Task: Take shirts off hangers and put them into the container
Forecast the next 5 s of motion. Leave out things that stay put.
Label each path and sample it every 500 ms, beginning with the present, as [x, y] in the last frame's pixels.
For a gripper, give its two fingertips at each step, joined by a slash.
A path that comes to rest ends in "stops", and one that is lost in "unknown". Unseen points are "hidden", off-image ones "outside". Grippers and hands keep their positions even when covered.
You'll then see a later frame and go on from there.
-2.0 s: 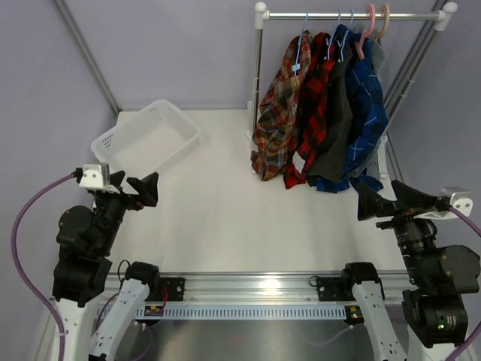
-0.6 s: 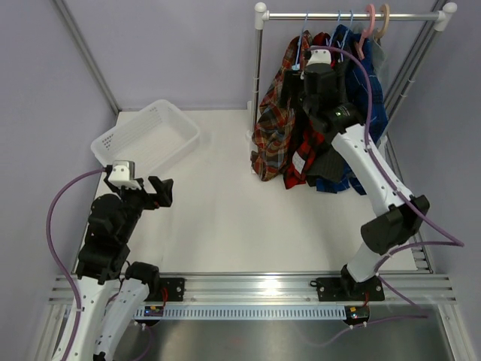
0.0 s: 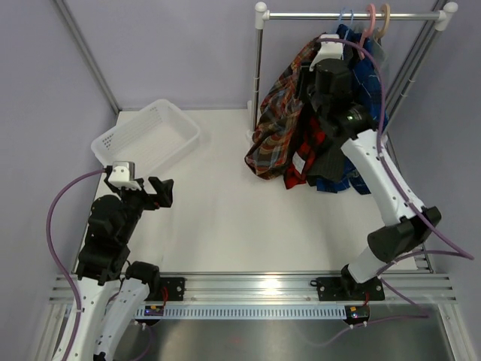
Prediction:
brown multicolor plaid shirt: [281, 114] [297, 138] [287, 165] [272, 164] [271, 164] [269, 156] [263, 166] [257, 176] [256, 179] stops
light blue wire hanger: [325, 54] [332, 84] [279, 130] [251, 144] [249, 144] [247, 130] [240, 134] [233, 139] [231, 140] stops
robot's left gripper: [144, 179]/[172, 180] [146, 177]/[173, 179] [167, 140]/[191, 145] [228, 120]/[254, 129] [244, 119]/[251, 120] [239, 103]/[239, 103] [197, 78]/[197, 78] [222, 112]/[223, 112] stops
robot's right gripper: [297, 80]/[310, 80] [316, 121]/[329, 118] [282, 169]/[290, 160] [256, 180]/[261, 170] [256, 178]/[261, 168] [260, 168]/[267, 156] [263, 155]/[276, 132] [233, 165]/[244, 150] [241, 148]/[254, 140] [244, 149]/[255, 143] [247, 149]/[248, 148]

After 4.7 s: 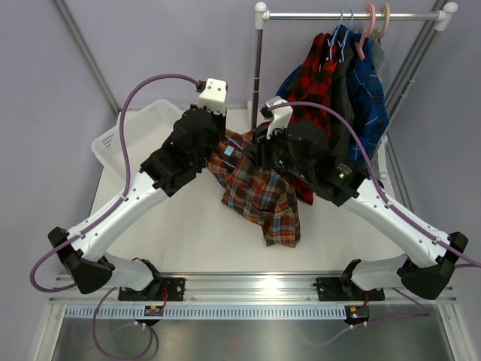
brown multicolor plaid shirt: [256, 180] [256, 182] [254, 179] [253, 176] [254, 176] [254, 179] [251, 186] [249, 189] stops
light blue wire hanger: [230, 141] [231, 142] [223, 140] [216, 139] [223, 139] [227, 131] [216, 150] [211, 160] [204, 168] [216, 169] [238, 163]
robot's left gripper: [219, 112]/[220, 113] [217, 112]/[217, 112] [200, 103]/[200, 103] [187, 104]/[187, 103] [195, 100]/[196, 100] [198, 90]/[199, 90] [207, 106]/[207, 106] [201, 122]/[202, 122] [209, 126]/[209, 126] [205, 113]/[205, 113] [227, 106]/[227, 106]
robot's right gripper: [243, 151]/[252, 146] [249, 151]/[249, 151] [275, 161]/[275, 161] [263, 169]/[263, 169] [256, 158]/[256, 158] [273, 171]/[273, 171] [256, 189]/[256, 189] [240, 189]/[242, 188] [251, 169]/[271, 158] [251, 166]/[271, 151] [241, 167]/[261, 152]

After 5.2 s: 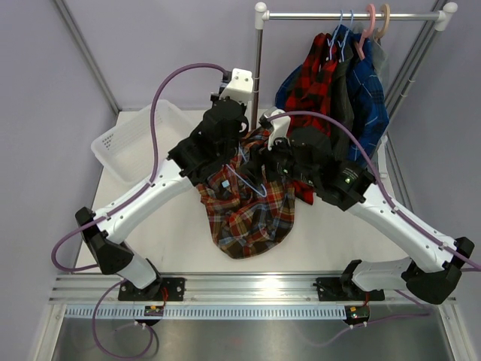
brown multicolor plaid shirt: [247, 190] [247, 190] [247, 190] [247, 190] [247, 190] [247, 190] [247, 190] [247, 189] [247, 182] [247, 173] [227, 164]
light blue wire hanger: [240, 158] [245, 156] [250, 153] [291, 131] [306, 78] [296, 61] [289, 68] stops
robot's left gripper: [226, 101]/[226, 102] [223, 100]/[225, 100] [188, 112]/[224, 116] [162, 171]/[193, 173] [169, 181]/[198, 185] [180, 191]/[208, 198] [202, 201]/[227, 212] [236, 206]/[258, 219] [224, 186]/[247, 194] [235, 179]/[235, 179] [213, 127]/[213, 127]
robot's right gripper: [239, 169]/[254, 158] [247, 163]/[247, 163] [257, 168]/[257, 168] [295, 157]/[295, 157] [312, 104]/[312, 104] [299, 81]/[299, 81] [283, 105]/[309, 100] [309, 125]/[341, 121] [312, 155]/[342, 150] [307, 165]/[334, 158] [307, 168]/[334, 160]

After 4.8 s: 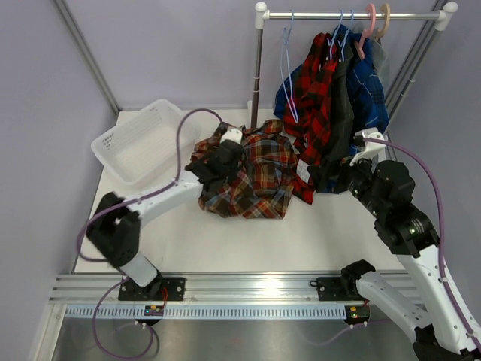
brown multicolor plaid shirt: [247, 171] [188, 148] [142, 132] [154, 148] [159, 153] [155, 152] [152, 151] [148, 148] [138, 140] [140, 142] [141, 145]
robot's left gripper: [228, 166]/[228, 166] [130, 40]/[130, 40] [108, 57]/[108, 57] [140, 132]/[143, 131] [133, 138]/[157, 130] [150, 143]/[175, 129] [179, 178]/[201, 167] [183, 173]/[183, 172] [140, 123]/[140, 123] [147, 132]/[147, 132] [155, 149]/[161, 146]
robot's right gripper: [308, 167]/[335, 160] [306, 168]/[332, 160] [300, 170]/[326, 162] stops

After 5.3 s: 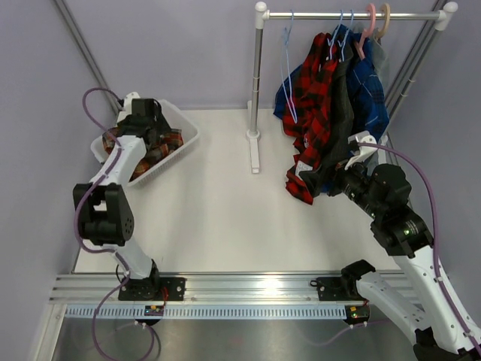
red and black checked shirt: [310, 114] [310, 114] [310, 114] [310, 114] [310, 114] [311, 114] [312, 113] [314, 111] [315, 124] [311, 157] [300, 178]
light blue wire hanger: [331, 54] [331, 54] [331, 54] [331, 52] [331, 53] [331, 51] [332, 49] [335, 47] [341, 70] [333, 116] [302, 143]
robot's left gripper: [140, 140]/[161, 129] [127, 137]/[154, 127] [145, 177]/[172, 175] [149, 177]/[176, 176] [149, 177]/[176, 176] [149, 177]/[176, 176] [149, 177]/[176, 176] [149, 177]/[176, 176] [149, 177]/[176, 176] [159, 168]/[184, 169] [179, 155]/[204, 159]
robot's right gripper: [300, 172]/[325, 163] [324, 119]/[357, 118] [303, 93]/[330, 93] [310, 96]/[333, 98] [322, 88]/[349, 89] [311, 97]/[335, 97] [316, 100]/[327, 100] [331, 93]/[332, 93] [338, 126]/[339, 126] [332, 169]/[333, 169] [310, 194]/[311, 194]

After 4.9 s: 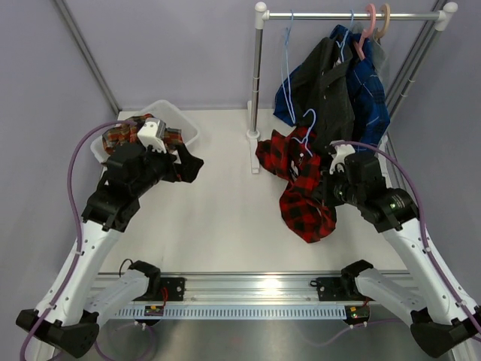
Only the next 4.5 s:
red and black checked shirt: [301, 179] [292, 176] [279, 176] [273, 176] [267, 175] [262, 177] [260, 178] [259, 177] [258, 175] [247, 180]
light blue wire hanger: [305, 144] [286, 142] [259, 143] [247, 142] [233, 143] [227, 143] [226, 143] [225, 145] [225, 150] [216, 149]
robot's left gripper: [177, 157]/[202, 161] [205, 146]/[230, 154] [234, 126]/[259, 134] [245, 124]/[257, 129] [236, 120]/[236, 120] [225, 114]/[226, 114] [226, 114]/[227, 114] [222, 114]/[223, 114] [204, 121]/[204, 121] [187, 122]/[187, 122]
robot's right gripper: [312, 193]/[313, 193] [298, 194]/[299, 193] [275, 187]/[276, 186] [265, 186]/[265, 185] [258, 176]/[270, 166] [251, 156]/[264, 148] [238, 158]/[257, 153] [248, 153]/[248, 153] [287, 149]/[287, 149] [291, 161]/[291, 161]

